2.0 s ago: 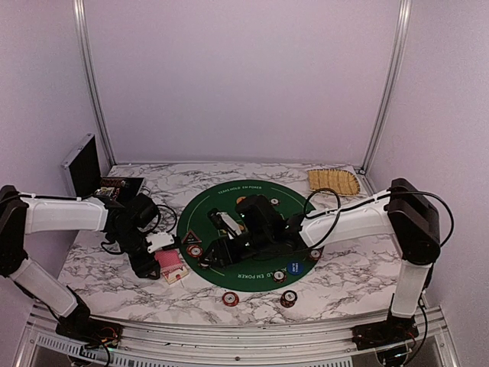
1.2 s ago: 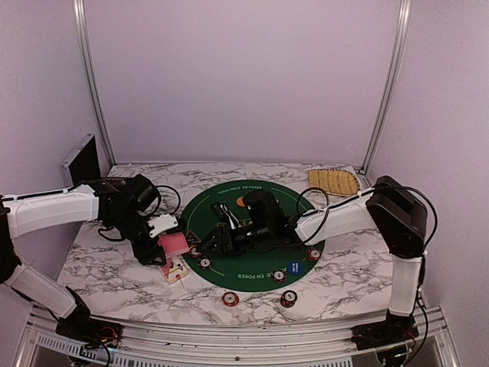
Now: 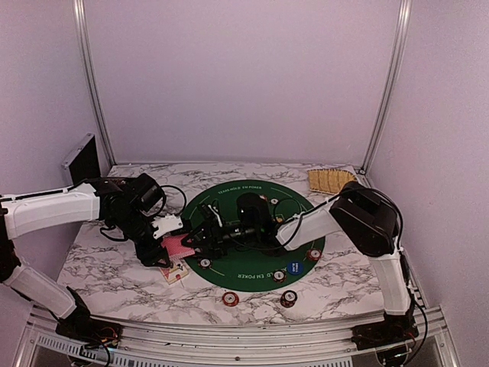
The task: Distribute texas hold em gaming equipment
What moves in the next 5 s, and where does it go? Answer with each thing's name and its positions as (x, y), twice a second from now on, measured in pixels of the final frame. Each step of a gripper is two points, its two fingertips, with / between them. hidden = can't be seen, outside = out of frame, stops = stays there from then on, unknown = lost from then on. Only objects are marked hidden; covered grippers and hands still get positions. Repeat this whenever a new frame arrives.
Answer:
red-backed card deck: (177, 246) (179, 242) (181, 239) (182, 244) (184, 234) (185, 233) (186, 232) (187, 232) stops
robot's left gripper: (163, 248)/(169, 265) (165, 243)/(171, 260) (167, 240)/(173, 260) (164, 223)/(171, 252) (176, 224)/(181, 254) (178, 220)/(181, 249) (178, 227)/(180, 248) (179, 227)/(181, 247) (181, 228)/(183, 247) (182, 229)/(184, 249) (182, 231)/(185, 250)
robot's right gripper: (183, 242)/(189, 251) (180, 241)/(184, 249) (179, 239)/(180, 241) (183, 244)/(184, 246) (180, 232)/(181, 235) (180, 231)/(181, 234) (180, 231)/(181, 233) (179, 230)/(181, 235) (176, 229)/(179, 234) (181, 230)/(184, 236) (183, 232)/(189, 241)

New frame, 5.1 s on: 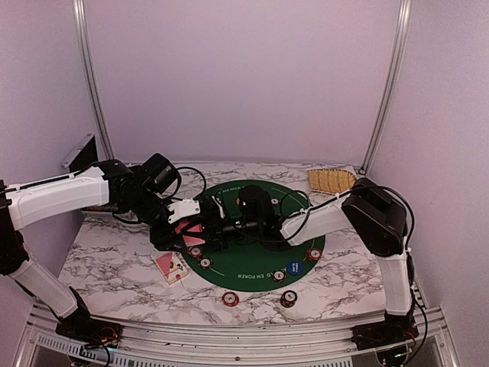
red-backed card deck: (190, 233) (190, 233) (189, 232) (189, 232) (189, 232) (188, 232) (188, 232) (186, 232) (185, 232) (180, 233) (177, 232)
red-backed playing card: hidden hidden hidden (189, 231) (189, 231) (189, 230) (189, 230) (189, 229) (194, 227) (213, 218) (208, 214)
robot's left gripper: (182, 231)/(185, 250) (182, 231)/(185, 249) (180, 233)/(184, 250) (180, 232)/(184, 250) (179, 232)/(183, 249) (179, 232)/(183, 249) (178, 232)/(182, 249) (177, 234)/(181, 251) (176, 234)/(180, 250) (170, 235)/(175, 251) (167, 234)/(172, 250)
robot's right gripper: (183, 231)/(189, 241) (185, 231)/(192, 242) (188, 229)/(195, 238) (191, 225)/(197, 233) (192, 225)/(198, 232) (194, 230)/(198, 235) (197, 227)/(200, 231) (199, 229)/(200, 230) (207, 224)/(207, 224) (225, 216)/(225, 216) (221, 210)/(221, 211)

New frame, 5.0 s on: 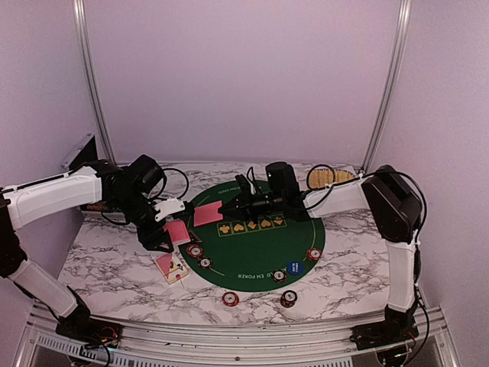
red-backed card deck: (176, 232) (176, 234) (176, 234) (176, 234) (177, 233) (179, 229) (183, 225) stops
red-backed playing card: (208, 213) (196, 211) (193, 216) (191, 219) (192, 219) (192, 219) (192, 219) hidden hidden hidden hidden
robot's left gripper: (167, 234)/(172, 250) (166, 236)/(171, 252) (166, 236)/(171, 252) (166, 236)/(171, 252) (166, 235)/(172, 251) (168, 229)/(174, 245) (172, 226)/(178, 242) (175, 225)/(181, 240) (175, 225)/(181, 241) stops
robot's right gripper: (220, 211)/(220, 211) (206, 210)/(206, 210) (199, 214)/(199, 214) (197, 211)/(209, 219) (203, 205)/(220, 215) (191, 217)/(204, 229) (181, 221)/(193, 234) (171, 221)/(182, 235) (174, 221)/(183, 233) (185, 219)/(191, 227) (194, 219)/(197, 224)

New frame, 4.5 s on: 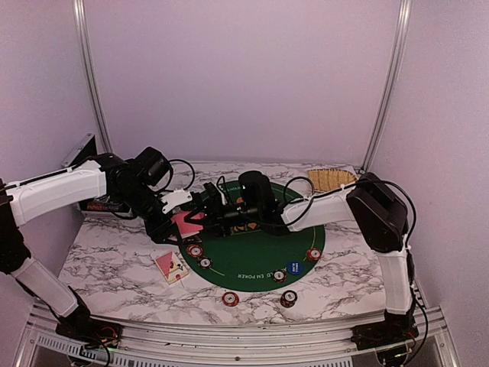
red-backed playing card: (188, 222) (187, 224) (188, 224) (192, 222) (217, 208) (240, 196) (260, 188) (256, 191) stops
robot's right gripper: (186, 219)/(192, 227) (194, 219)/(197, 224) (197, 221)/(198, 223) (201, 220)/(201, 220) (220, 211)/(220, 211) (261, 187)/(261, 187) (270, 185)/(270, 185) (266, 187)/(266, 187) (268, 187)/(272, 190) (262, 172)/(276, 183) (228, 202)/(246, 212)

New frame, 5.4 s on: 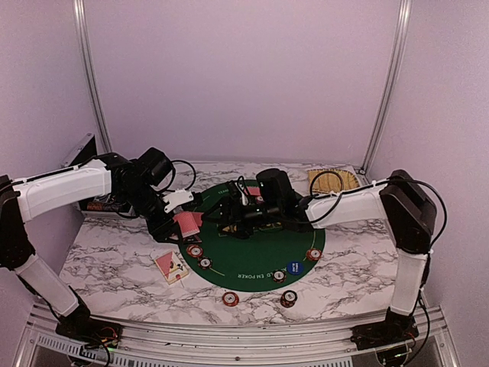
red-backed playing card: hidden hidden hidden hidden hidden hidden hidden (196, 220) (209, 217) (239, 225) (268, 244)
robot's right gripper: (202, 218)/(217, 230) (194, 222)/(207, 236) (185, 222)/(197, 236) (175, 222)/(185, 237) (176, 221)/(184, 233) (187, 219)/(193, 228) (197, 218)/(200, 223) (201, 220)/(201, 221) (209, 213)/(209, 213) (255, 215)/(255, 215) (280, 243)/(280, 243)

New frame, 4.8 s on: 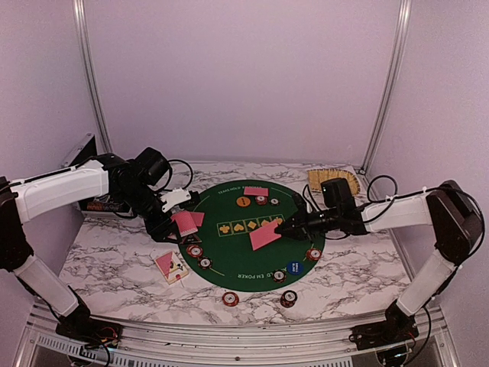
red-backed playing card: (265, 236) (273, 255) stops
robot's right gripper: (275, 231)/(275, 231) (283, 250)/(283, 250) (283, 244)/(288, 247) (284, 240)/(296, 244) (227, 217)/(242, 228) (191, 219)/(204, 233) (180, 223)/(192, 237) (171, 223)/(182, 237) (176, 221)/(185, 233) (187, 221)/(192, 228) (194, 220)/(197, 225)

